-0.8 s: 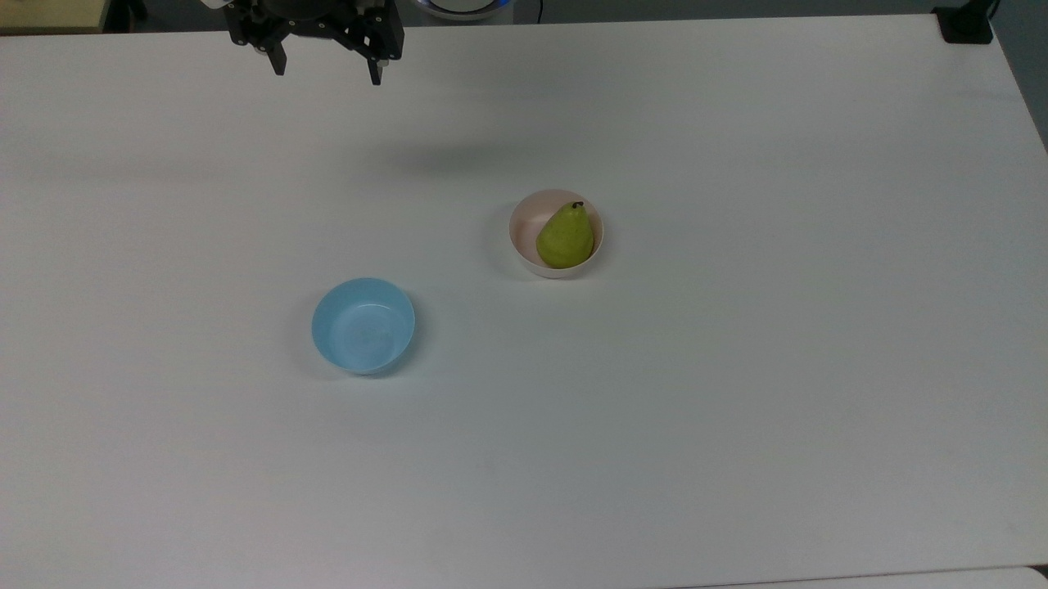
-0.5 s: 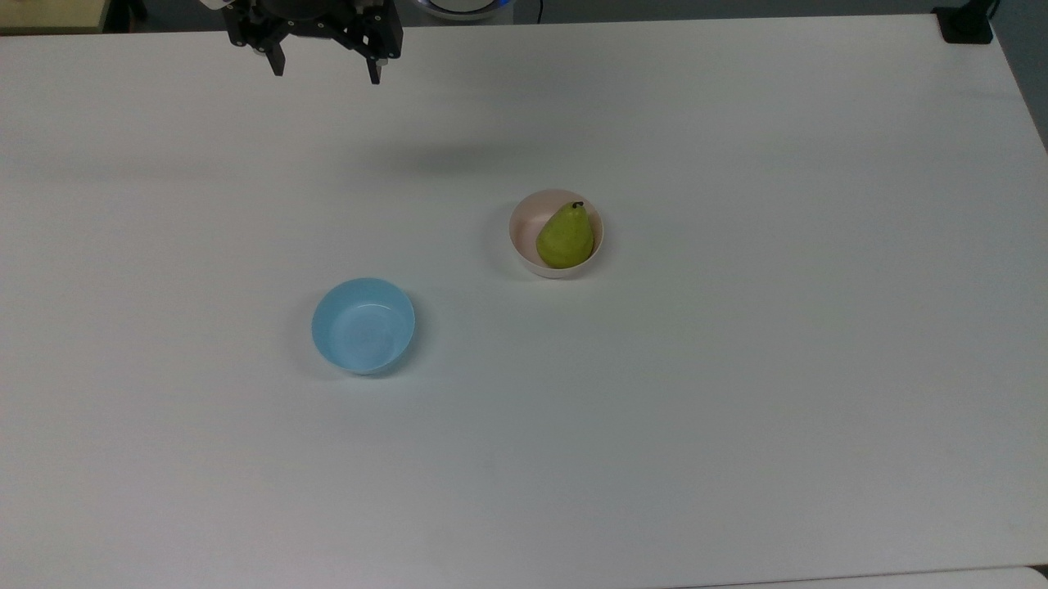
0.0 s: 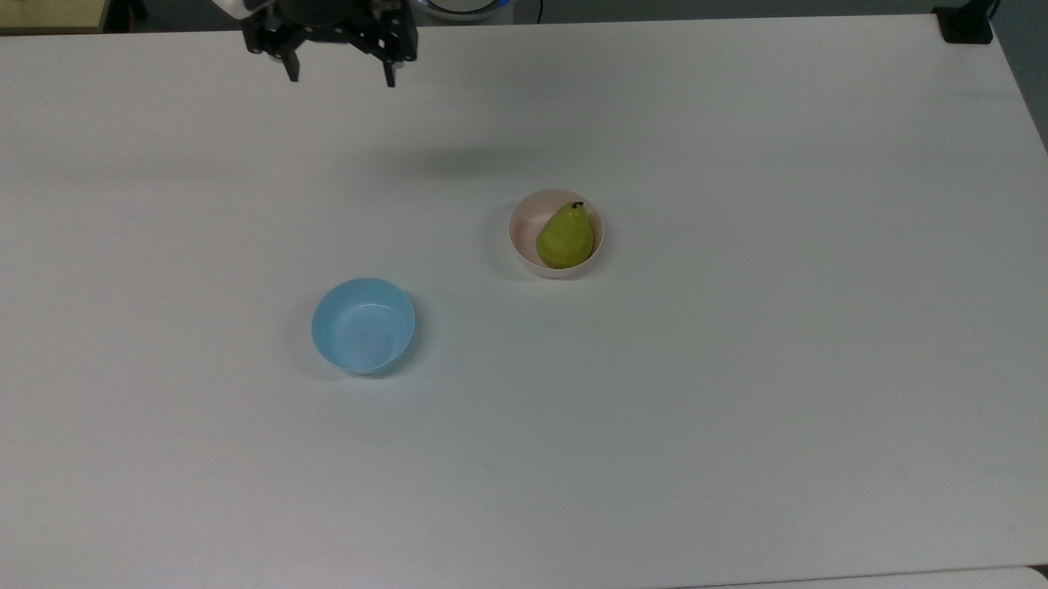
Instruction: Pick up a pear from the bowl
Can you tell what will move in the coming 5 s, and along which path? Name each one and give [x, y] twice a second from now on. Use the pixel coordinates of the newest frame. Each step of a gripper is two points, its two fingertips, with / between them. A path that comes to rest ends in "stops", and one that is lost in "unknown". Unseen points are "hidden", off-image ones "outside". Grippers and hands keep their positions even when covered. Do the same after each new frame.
green pear: [565, 237] [565, 237] [565, 237] [565, 237] [566, 237] [562, 224] [527, 183] [439, 160] [389, 184] [397, 231] [396, 246]
black robot gripper: [295, 80]/[391, 87] [416, 121]/[506, 114] [511, 170]/[592, 154] [532, 224]/[602, 209] [535, 244]/[597, 231] [532, 232]/[591, 218] [494, 189]/[560, 176] [404, 165]/[475, 158] [356, 185]/[424, 182] [367, 229]/[429, 227] [354, 233]/[426, 234]

